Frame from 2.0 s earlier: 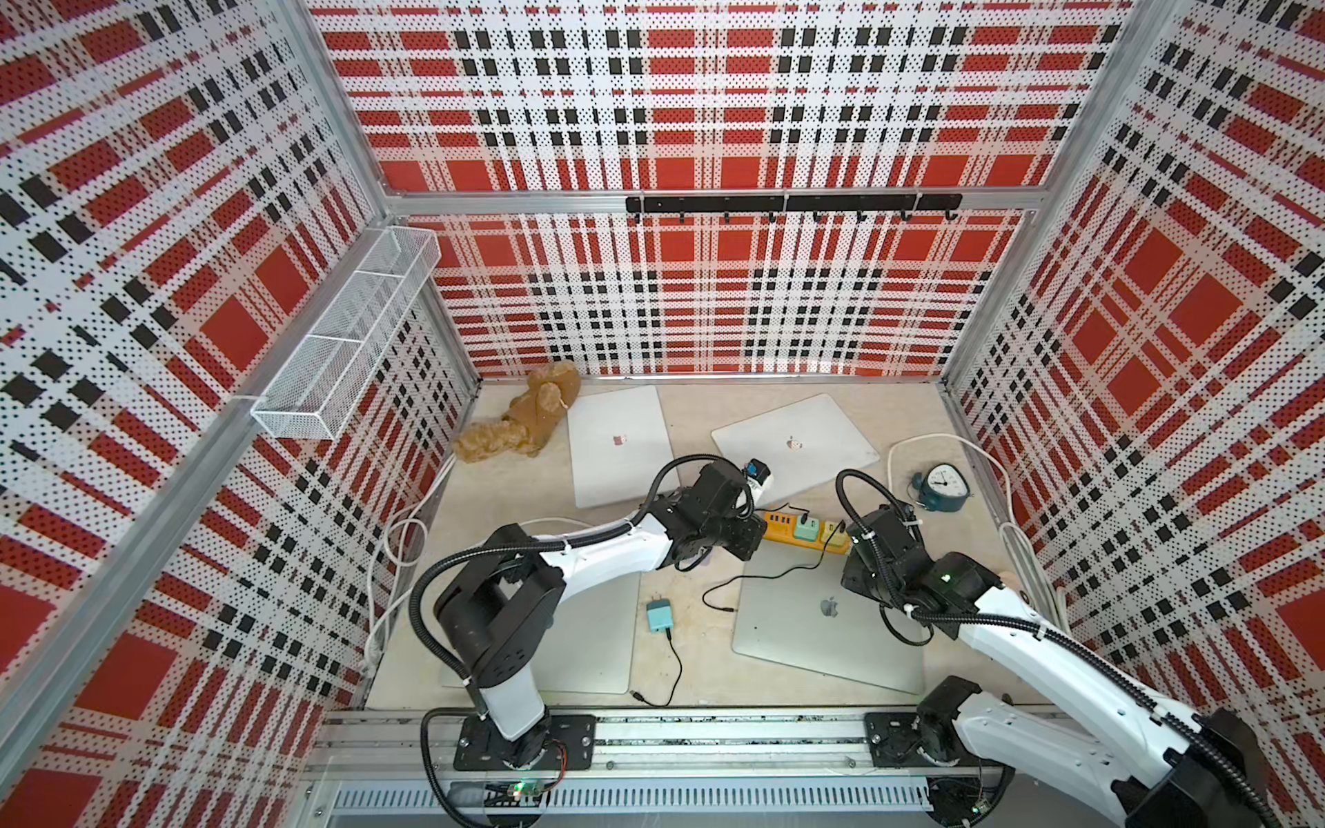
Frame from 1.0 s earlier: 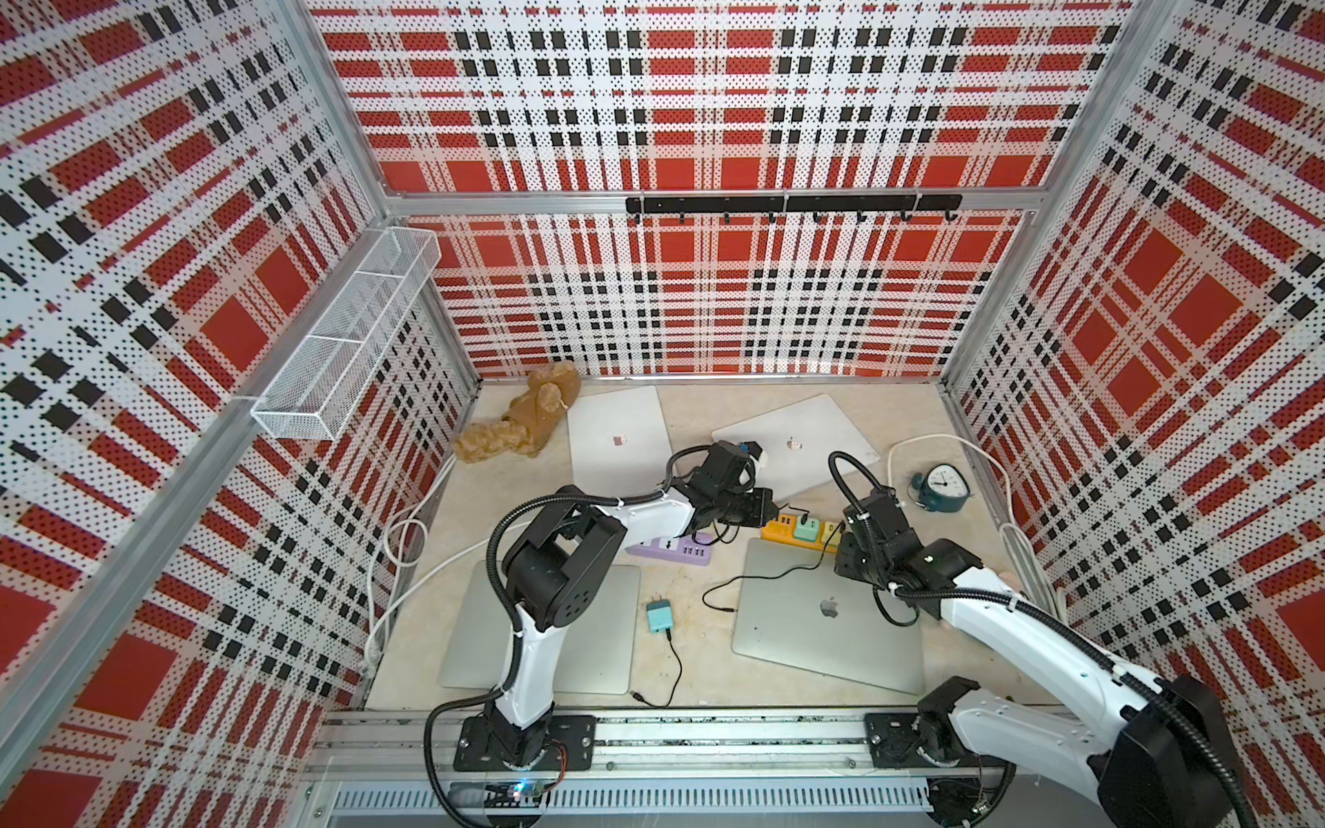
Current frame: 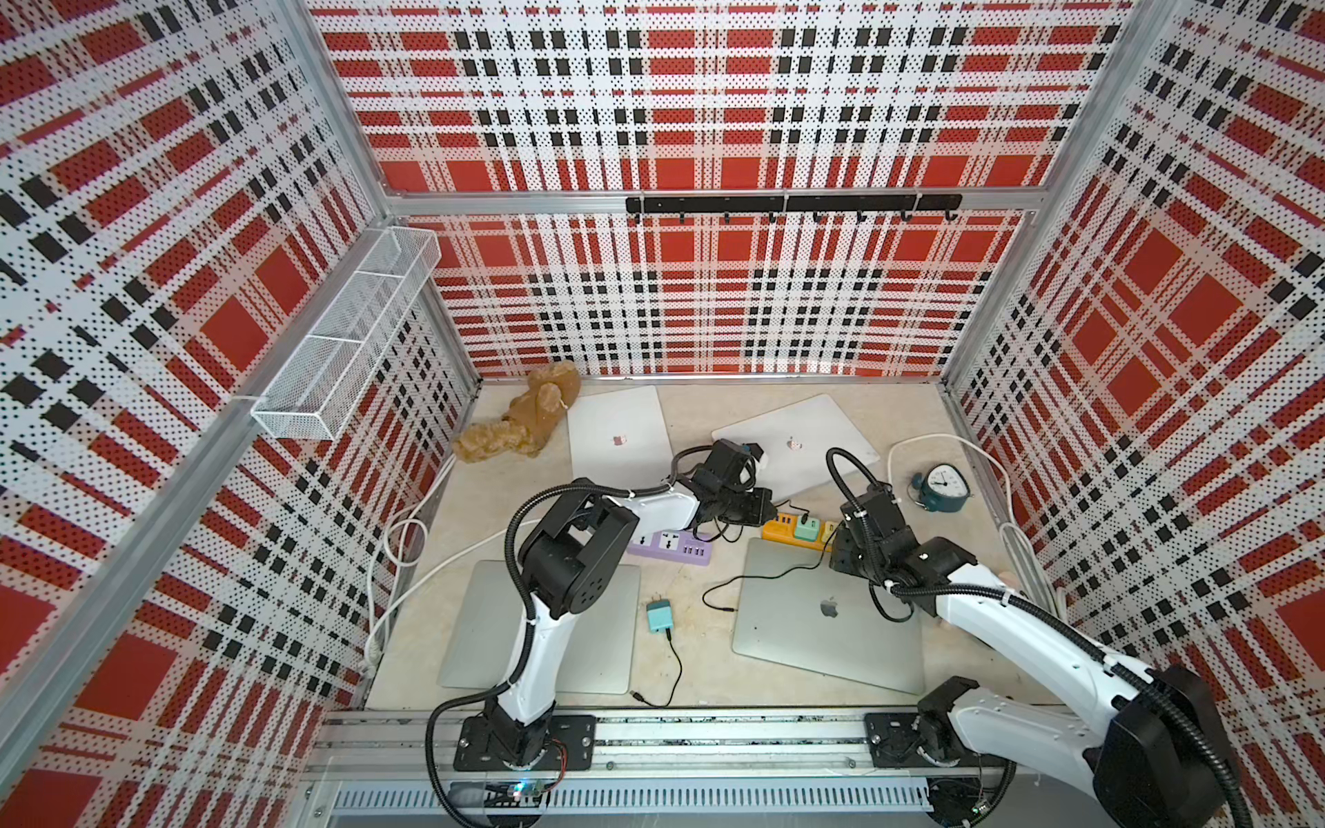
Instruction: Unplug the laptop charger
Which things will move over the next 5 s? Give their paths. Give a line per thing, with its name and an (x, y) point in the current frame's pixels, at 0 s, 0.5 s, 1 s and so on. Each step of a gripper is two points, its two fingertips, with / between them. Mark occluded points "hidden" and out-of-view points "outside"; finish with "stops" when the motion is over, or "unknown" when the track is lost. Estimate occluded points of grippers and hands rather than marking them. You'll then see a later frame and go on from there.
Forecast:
robot's right gripper: (835, 544)/(862, 551) (832, 540)/(861, 548) (830, 542)/(860, 549) (824, 531)/(854, 537) (823, 530)/(853, 536) (822, 529)/(848, 534) stops

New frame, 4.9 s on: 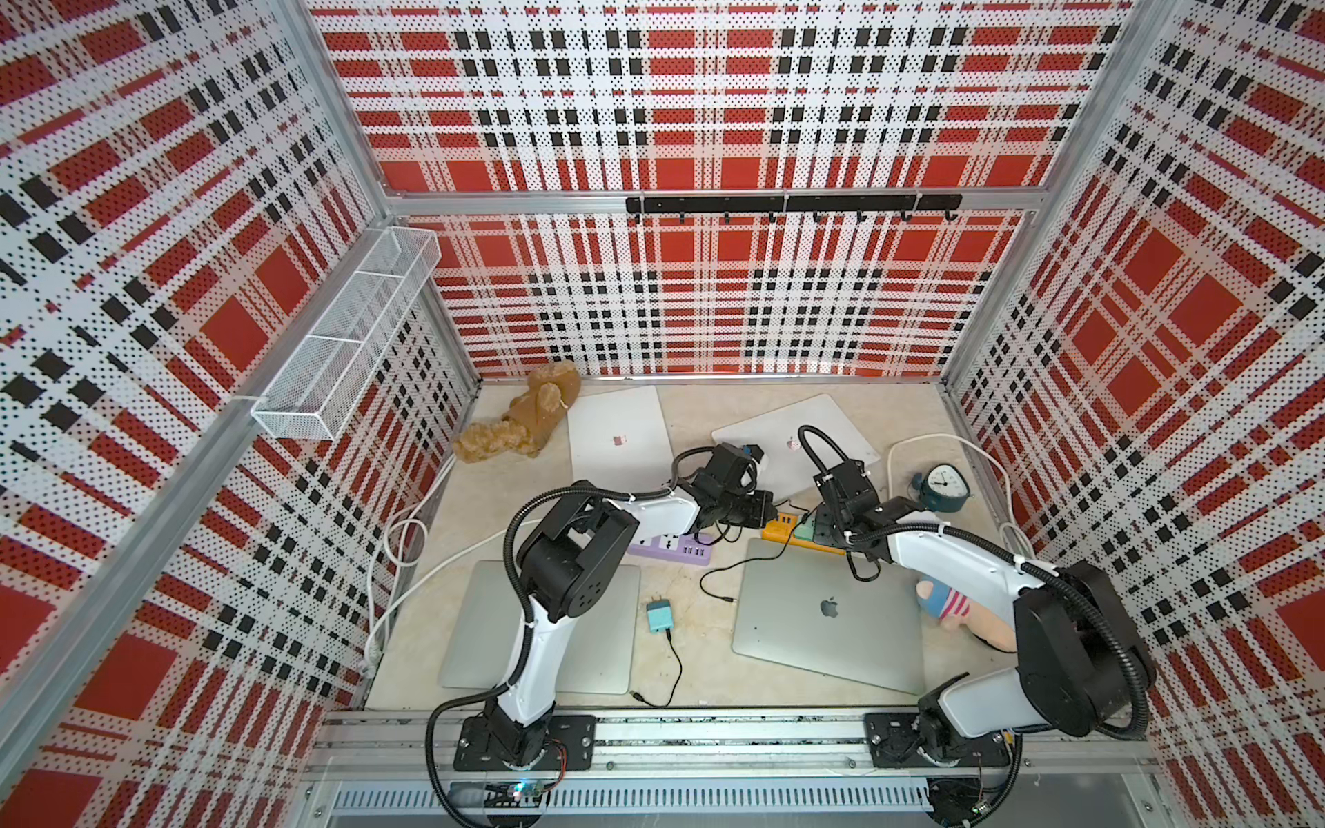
robot's left gripper: (774, 515)/(775, 516) (774, 515)/(775, 515) (774, 515)/(775, 515) (774, 515)/(775, 515) (773, 518)/(774, 518) (772, 521)/(772, 521) (770, 516)/(771, 516) (725, 506)/(726, 506) (689, 502)/(689, 502) (674, 501)/(675, 501) (668, 503)/(669, 503)
robot's right gripper: (823, 526)/(844, 530) (822, 528)/(844, 532) (823, 526)/(845, 531) (825, 525)/(847, 529) (820, 528)/(843, 532) (821, 530)/(843, 534) (815, 540)/(839, 544) (778, 554)/(801, 555) (734, 587)/(756, 584) (689, 594)/(711, 589) (695, 604)/(717, 596)

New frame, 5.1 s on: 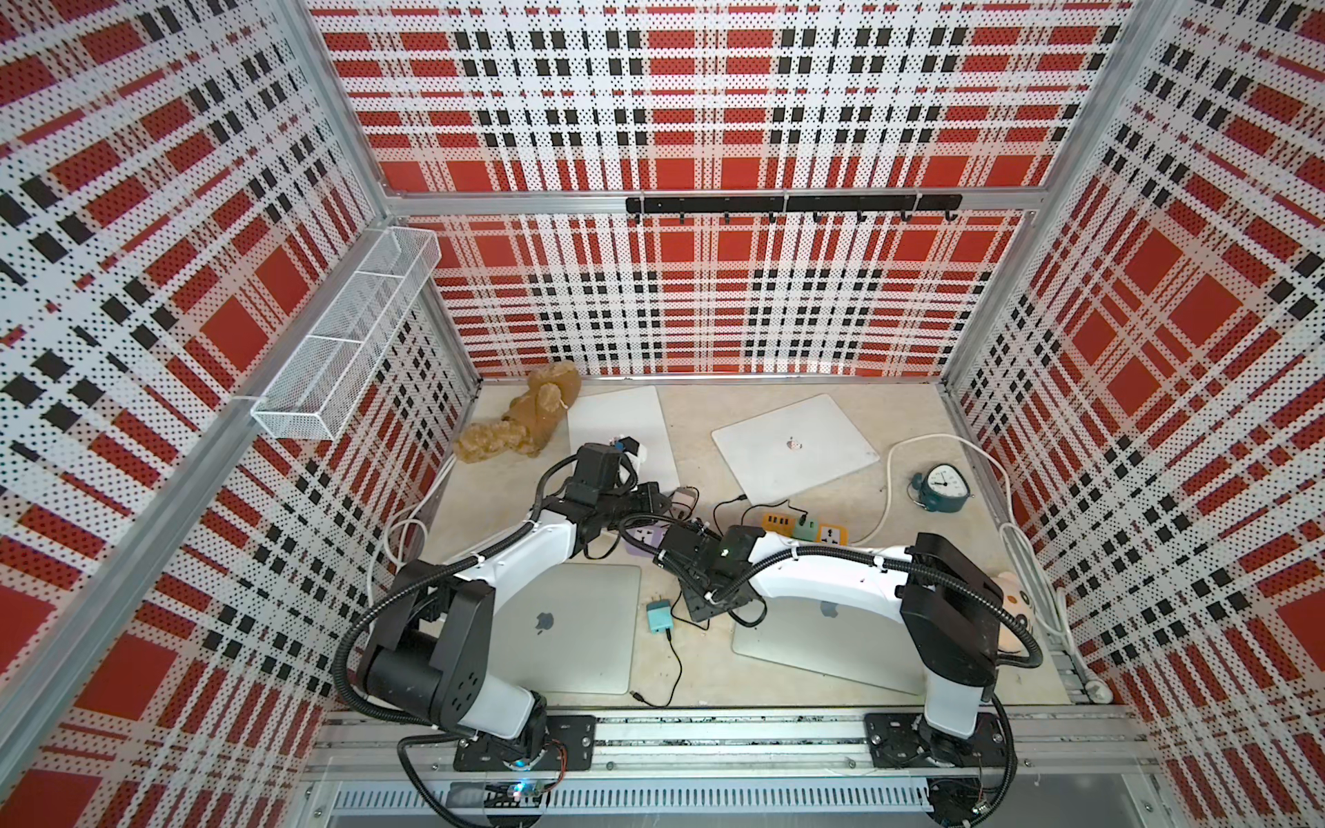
robot's left gripper: (668, 503)/(669, 503) (668, 504)/(669, 504) (667, 505)/(668, 505) (666, 505)/(667, 505) (656, 501)/(656, 501) (622, 496)/(623, 496) (619, 495)/(620, 494) (596, 492)/(597, 492) stops
robot's right gripper: (698, 603)/(720, 595) (708, 605)/(730, 598) (704, 611)/(726, 603) (696, 614)/(717, 604) (687, 603)/(708, 591) (676, 614)/(695, 600) (689, 624)/(707, 609) (684, 628)/(700, 610) (692, 642)/(707, 623) (692, 645)/(712, 616) (688, 623)/(709, 599)

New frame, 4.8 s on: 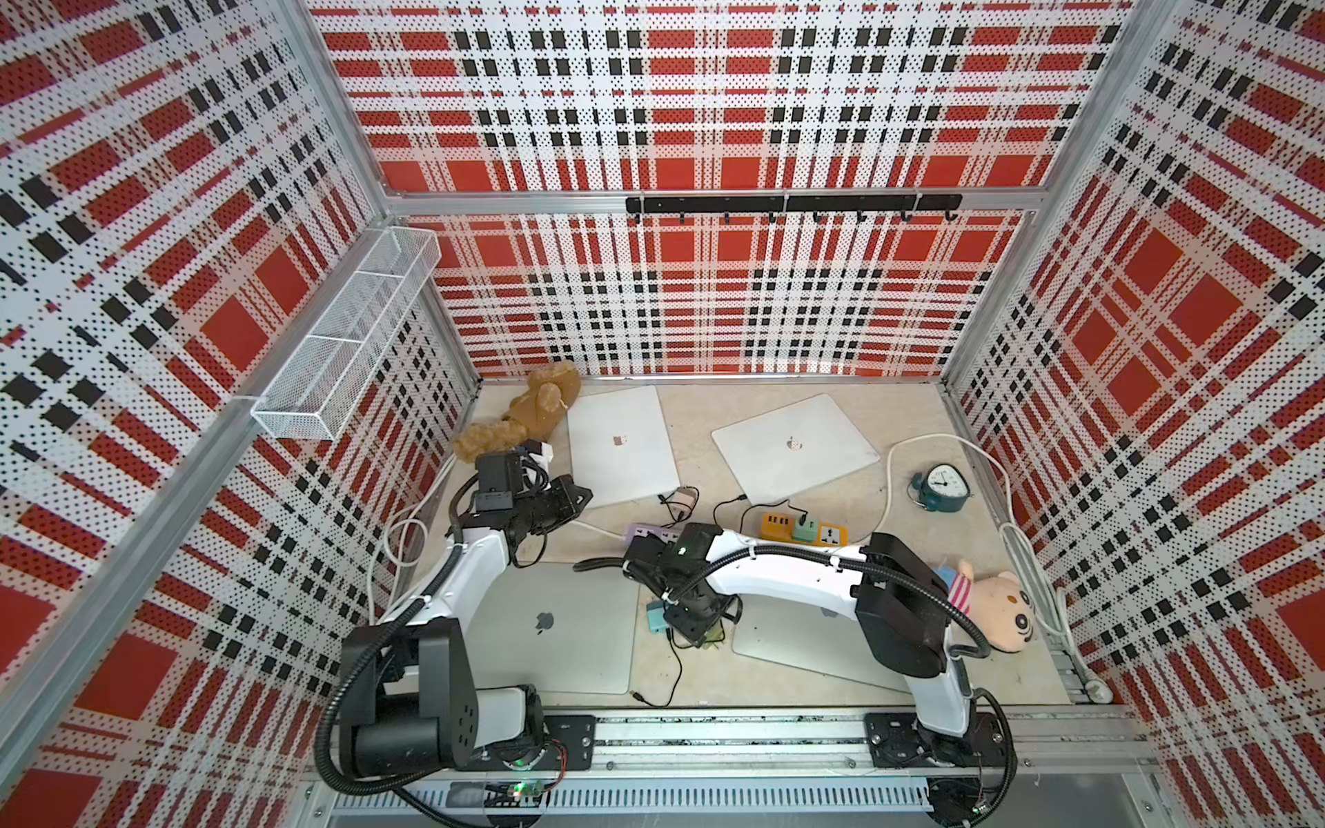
robot's left gripper: (589, 495)/(590, 494) (617, 489)/(619, 489) (657, 478)/(666, 480) (713, 474)/(723, 481) (732, 476)/(742, 492) (727, 493)/(735, 508) (734, 485)/(742, 499) (737, 482)/(746, 494) (735, 489)/(743, 499) stops
robot's right gripper: (694, 635)/(712, 610) (696, 577)/(721, 559) (748, 527)/(777, 524) (778, 504)/(805, 507) (792, 485)/(815, 491) (790, 472)/(812, 480) (780, 466)/(800, 474) (776, 465)/(795, 474) (773, 463)/(791, 472) stops

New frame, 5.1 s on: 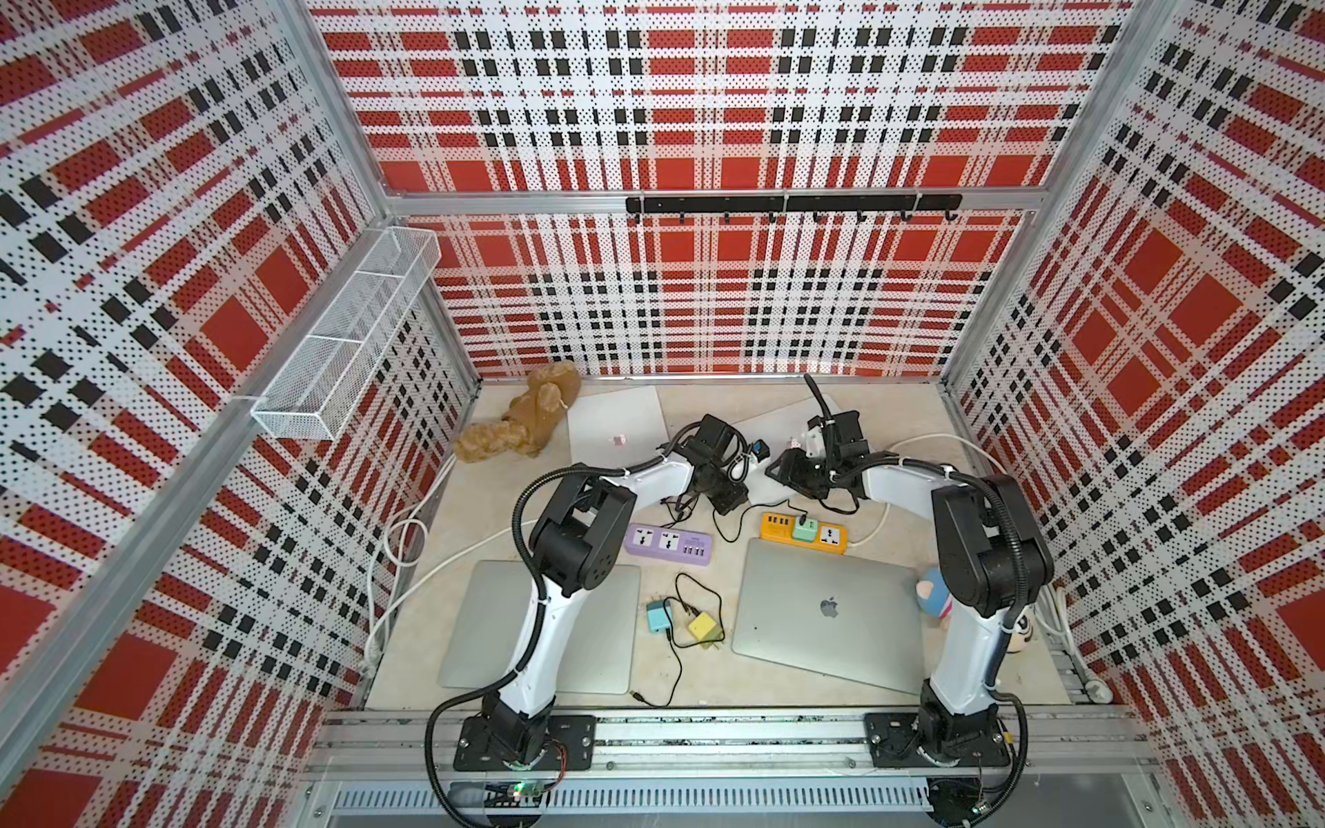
robot's right gripper: (768, 471)/(784, 480) (766, 480)/(781, 489) (766, 478)/(780, 488) (766, 478)/(780, 488) (766, 479)/(780, 488) (766, 479)/(780, 488) (766, 479)/(781, 488) (766, 479)/(781, 488) (767, 479)/(781, 488) (777, 477)/(793, 486) (814, 461)/(834, 470)

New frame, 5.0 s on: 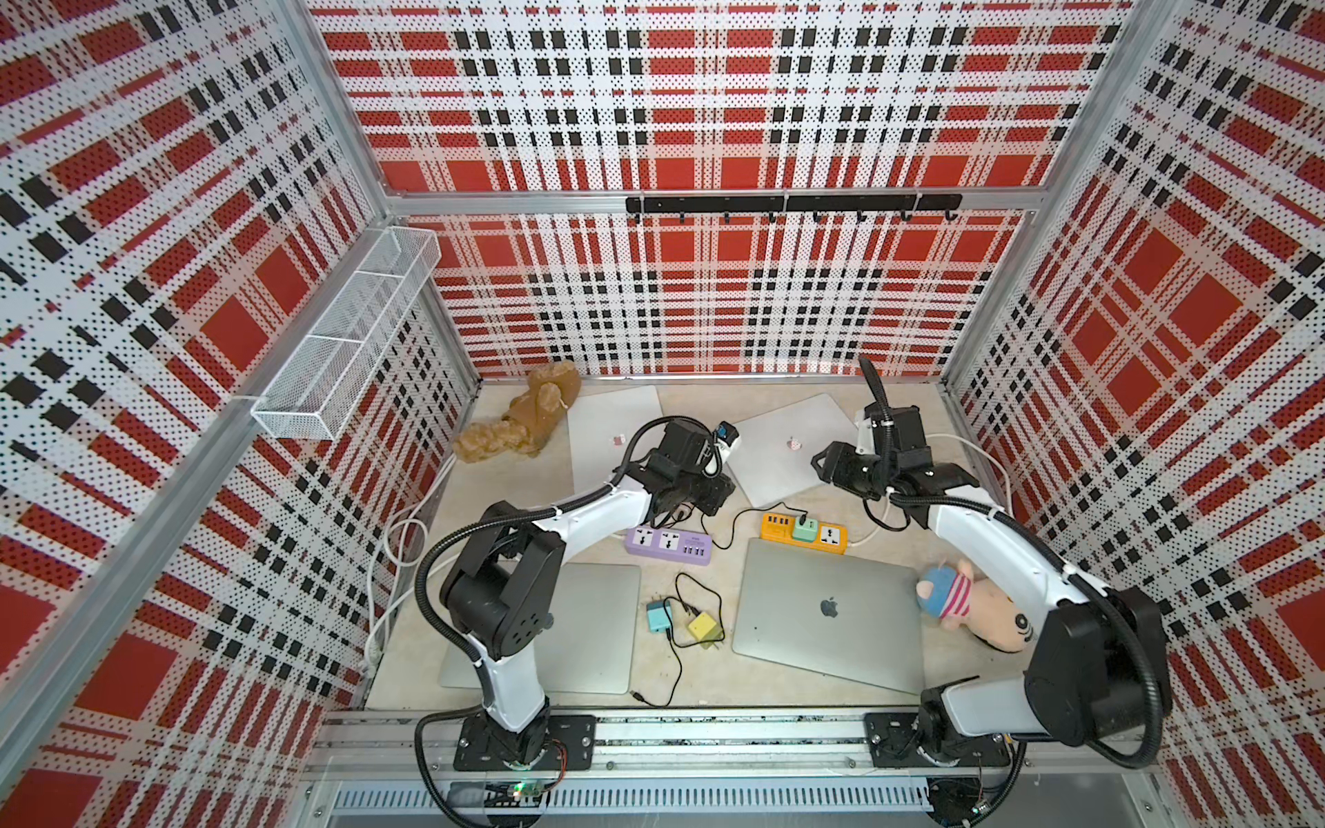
robot's left gripper: (723, 482)/(734, 490) (732, 507)/(741, 512) (748, 520)/(750, 521) (767, 509)/(768, 509) stops
robot's right gripper: (814, 461)/(834, 470) (831, 499)/(854, 509) (826, 525)/(851, 534) (820, 538)/(846, 546) (813, 541)/(838, 548) (809, 536)/(835, 543) (796, 527)/(824, 534) (793, 522)/(821, 529) stops

